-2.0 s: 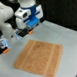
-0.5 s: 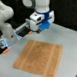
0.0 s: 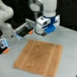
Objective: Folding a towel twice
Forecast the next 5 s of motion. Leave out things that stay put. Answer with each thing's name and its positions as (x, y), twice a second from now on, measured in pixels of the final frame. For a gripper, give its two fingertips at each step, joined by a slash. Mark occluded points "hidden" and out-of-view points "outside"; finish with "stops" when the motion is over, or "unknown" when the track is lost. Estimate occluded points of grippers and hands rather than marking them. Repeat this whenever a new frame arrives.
robot gripper: (44, 36)/(53, 31) (49, 39)/(58, 35) (52, 40)/(61, 37) (55, 43)/(64, 39) (56, 45)/(65, 41) (56, 46)/(65, 43) (56, 47)/(64, 44) (56, 47)/(64, 44) (58, 47)/(62, 45) (60, 46)/(61, 46) (58, 45)/(59, 44)

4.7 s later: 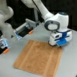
brown towel: (39, 58) (39, 58) (38, 58) (36, 58) (33, 56) (31, 56) (30, 56) (29, 55) (29, 54) (30, 54) (29, 53)
robot gripper: (60, 46)/(61, 46) (56, 43)/(57, 43) (51, 41)/(52, 41) (45, 42)/(46, 41) (38, 39)/(39, 38) (34, 39)/(35, 39) (31, 40)/(32, 39) (29, 39)/(30, 39) (30, 39)/(31, 39) (31, 40)/(32, 39) (30, 39)/(31, 38)

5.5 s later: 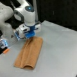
robot gripper: (29, 39)/(31, 38) (26, 39)/(34, 36) (25, 37)/(34, 34) (24, 35)/(33, 32) (25, 34)/(35, 31) (29, 35)/(39, 33) (33, 37)/(42, 34) (36, 38)/(45, 35) (37, 40)/(46, 38) (38, 41)/(46, 39) (39, 42)/(47, 40)

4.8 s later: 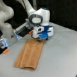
brown towel: (29, 54) (29, 54) (29, 54) (29, 54) (29, 54) (29, 54) (28, 54) (28, 54) (28, 56) (28, 57) (28, 59)
robot gripper: (39, 42)/(47, 40) (39, 42)/(47, 40) (39, 42)/(47, 40) (41, 42)/(46, 40) (42, 41)/(44, 41) (39, 40)/(41, 39) (33, 37)/(34, 36) (30, 38)/(31, 38) (29, 42)/(30, 42) (29, 47)/(29, 46) (29, 52)/(29, 51)

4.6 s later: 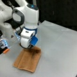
brown towel: (28, 58) (28, 59) (27, 60) (27, 61) (27, 62) (27, 63) (27, 63) (27, 63) (28, 63) stops
robot gripper: (29, 48)/(29, 47) (29, 53)/(29, 52) (29, 57)/(29, 56) (28, 63)/(28, 62) (27, 69)/(27, 68) (26, 72)/(27, 71) (26, 73)/(27, 72) (26, 74)/(27, 73) (26, 74)/(27, 73) (26, 75)/(27, 71) (24, 76)/(27, 69)

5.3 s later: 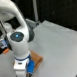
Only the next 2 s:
robot gripper: (22, 76)/(25, 68) (19, 73)/(23, 65) (19, 68)/(24, 59) (22, 58)/(29, 50) (26, 51)/(33, 42)

